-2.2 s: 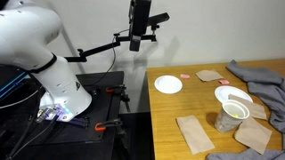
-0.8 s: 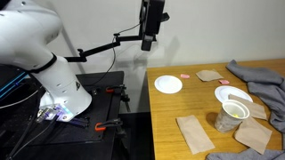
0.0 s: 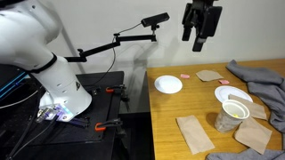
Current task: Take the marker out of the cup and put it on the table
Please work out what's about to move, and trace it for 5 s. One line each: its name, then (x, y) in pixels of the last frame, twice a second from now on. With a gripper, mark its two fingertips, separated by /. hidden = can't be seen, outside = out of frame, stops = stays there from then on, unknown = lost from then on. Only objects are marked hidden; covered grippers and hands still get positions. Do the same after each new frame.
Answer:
gripper: (197, 51)/(186, 41) (218, 54)/(203, 44) (231, 55)/(217, 45) (232, 56)/(218, 46) (238, 59)/(232, 50) (239, 60)/(244, 52) (231, 63)/(249, 57) (225, 65)/(249, 59) (223, 72)/(249, 67) (221, 83)/(248, 81) (221, 90)/(247, 89)

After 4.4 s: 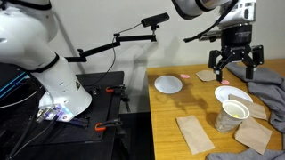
gripper: (221, 81)/(248, 78) (221, 90)/(247, 88) (221, 90)/(248, 88) (218, 92)/(243, 91) (218, 95)/(238, 94) (219, 98)/(237, 97) (231, 103)/(245, 101) (236, 108)/(246, 106) (235, 107)/(243, 106) (232, 107)/(240, 106) (232, 109)/(240, 108)

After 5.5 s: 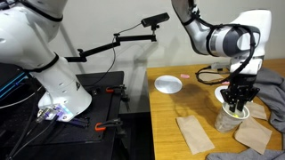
yellow marker: (229, 122) (229, 122) (230, 123) (231, 123) (232, 123) (234, 117) (240, 104) (246, 85) (243, 67) (226, 63) (216, 66)
gripper: (233, 111)/(240, 110) (232, 113)/(239, 112) (232, 115)/(239, 114) (231, 117)/(240, 116) (234, 116)/(238, 115) (237, 110)/(240, 110) (240, 98)/(244, 97) (250, 77)/(253, 75) (243, 55)/(246, 54) (228, 54)/(229, 52) (215, 59)/(215, 58)

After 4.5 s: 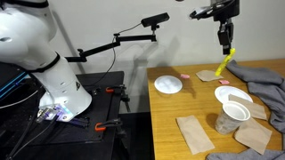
yellow marker: (225, 62) (215, 66) (206, 70) (197, 73) (191, 72) (185, 77) (180, 89) (176, 95) (177, 98) (177, 101) (177, 102)
gripper: (227, 54)/(228, 52) (214, 60)/(214, 59) (204, 67)/(204, 66) (201, 66)/(200, 65) (197, 68)/(196, 66) (191, 73)/(190, 72) (186, 85)/(185, 83) (182, 93)/(181, 91) (181, 97)/(180, 93) (188, 94)/(185, 85) (197, 80)/(192, 71)

